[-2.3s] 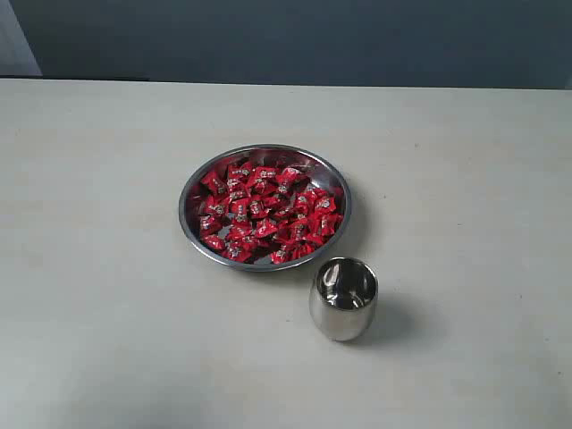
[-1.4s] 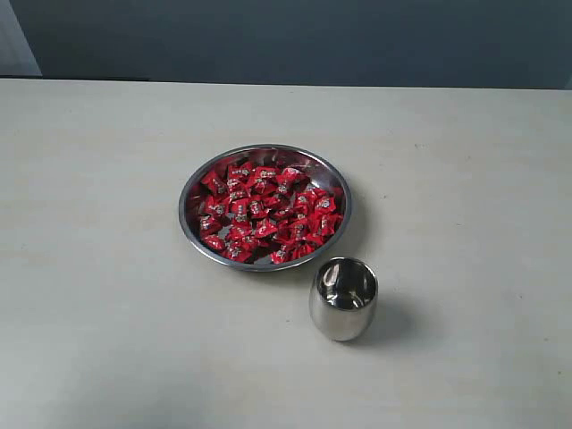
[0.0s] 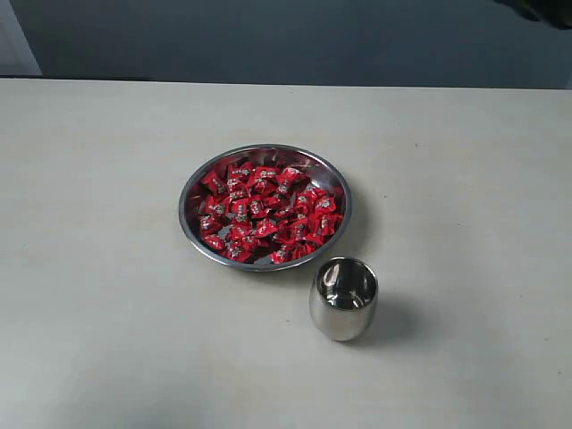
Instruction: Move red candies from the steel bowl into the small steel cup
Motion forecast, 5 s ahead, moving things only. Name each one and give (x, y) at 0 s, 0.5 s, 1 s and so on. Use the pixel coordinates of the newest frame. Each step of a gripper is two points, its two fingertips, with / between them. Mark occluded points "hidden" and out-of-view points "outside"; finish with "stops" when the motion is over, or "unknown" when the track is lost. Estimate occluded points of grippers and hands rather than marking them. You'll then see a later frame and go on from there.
red wrapped candy: (265, 228) (265, 228) (265, 228) (265, 228) (263, 228) (258, 214) (298, 182) (347, 257) (347, 290) (347, 303) (347, 303)
robot's right gripper: outside outside (340, 102)/(340, 102) (237, 216)/(262, 202) (245, 238)/(271, 225) (251, 211)/(253, 210) (292, 178)/(294, 177) (348, 258)/(350, 257) (336, 272)/(362, 255) (273, 203)/(301, 191) (230, 199)/(256, 191)

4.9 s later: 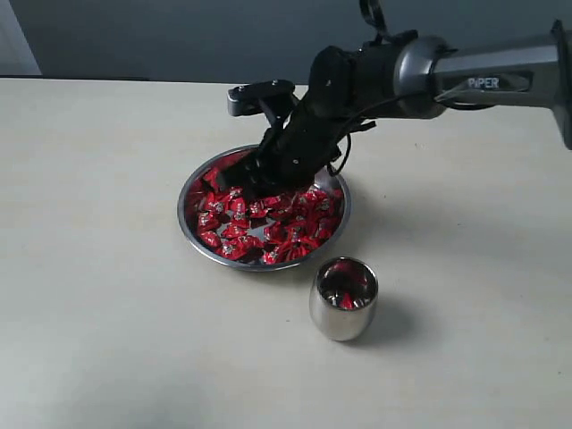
robot's right gripper: (240, 202)/(267, 195) (225, 212)/(251, 204) (227, 211)/(248, 204) (234, 189)/(234, 189) (236, 210)/(259, 198) (238, 211)/(260, 199) (246, 206)/(255, 201) (259, 187)/(271, 181) (319, 209)/(332, 201) (334, 262)/(346, 254) (336, 268)/(349, 261)

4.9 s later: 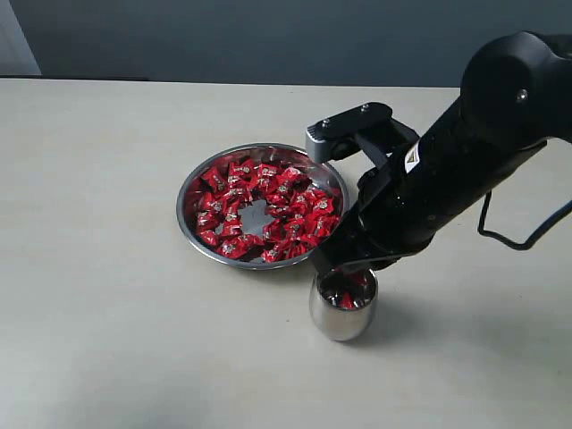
red wrapped candy: (232, 212) (232, 212) (232, 212) (232, 212) (232, 212) hidden hidden hidden (213, 155) hidden hidden
robot's right gripper: (336, 268)/(349, 261) (336, 266)/(348, 258) (339, 272)/(351, 264) (310, 223)/(333, 211) (230, 204)/(251, 195) (209, 229)/(240, 215) (212, 223)/(240, 211) (220, 215)/(232, 209) (219, 167)/(232, 160) (312, 190)/(327, 180) (337, 255)/(351, 245)

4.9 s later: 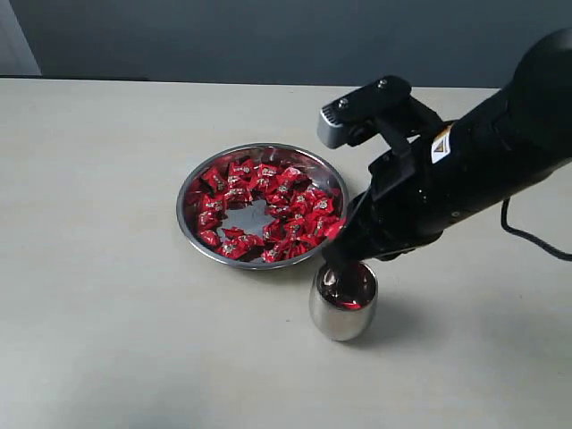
robot's right gripper: (336, 250)/(350, 240) (336, 275)/(350, 265) (333, 281)/(350, 268) (304, 221)/(330, 207) (233, 224)/(261, 210) (219, 233)/(247, 221) (219, 231)/(237, 224) (227, 222)/(227, 222) (217, 215)/(232, 208) (219, 237)/(243, 225) (232, 227)/(234, 226)

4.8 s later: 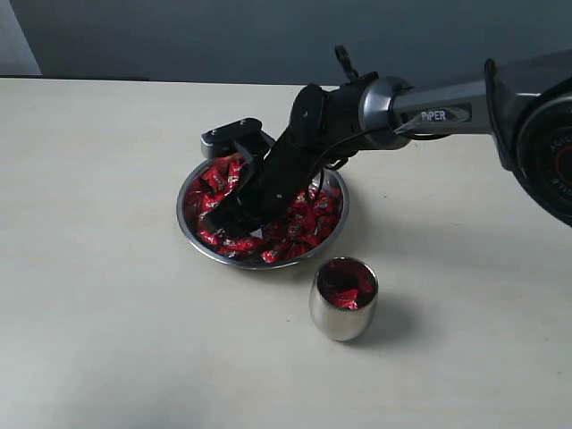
red wrapped candy: hidden hidden hidden hidden (333, 278) (337, 284) (341, 291) (344, 297) stops
red wrapped candy: (273, 231) (273, 231) (273, 231) (273, 231) (272, 232) (272, 232) (271, 233) (271, 233) hidden hidden (257, 232)
robot's right gripper: (225, 235)/(239, 228) (230, 213)/(231, 213) (252, 175)/(253, 175) (341, 241)/(341, 241) (337, 288)/(346, 280) (291, 209)/(314, 196) (242, 239)/(267, 220) (233, 246)/(258, 228) (245, 238)/(248, 236) (244, 215)/(245, 214) (238, 207)/(247, 201)

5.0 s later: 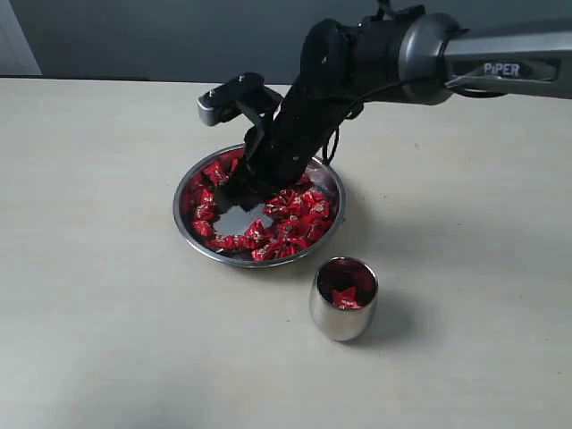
red wrapped candy: (257, 232) hidden hidden hidden hidden hidden hidden (348, 290) stops
robot's right gripper: (238, 207)/(247, 201) (239, 239)/(260, 224) (248, 226)/(248, 225) (237, 164)/(237, 164) (327, 239)/(327, 238) (330, 276)/(331, 275) (336, 275)/(337, 274) (323, 270)/(343, 249) (275, 171)/(301, 157) (228, 172)/(254, 157) (218, 187)/(242, 173)

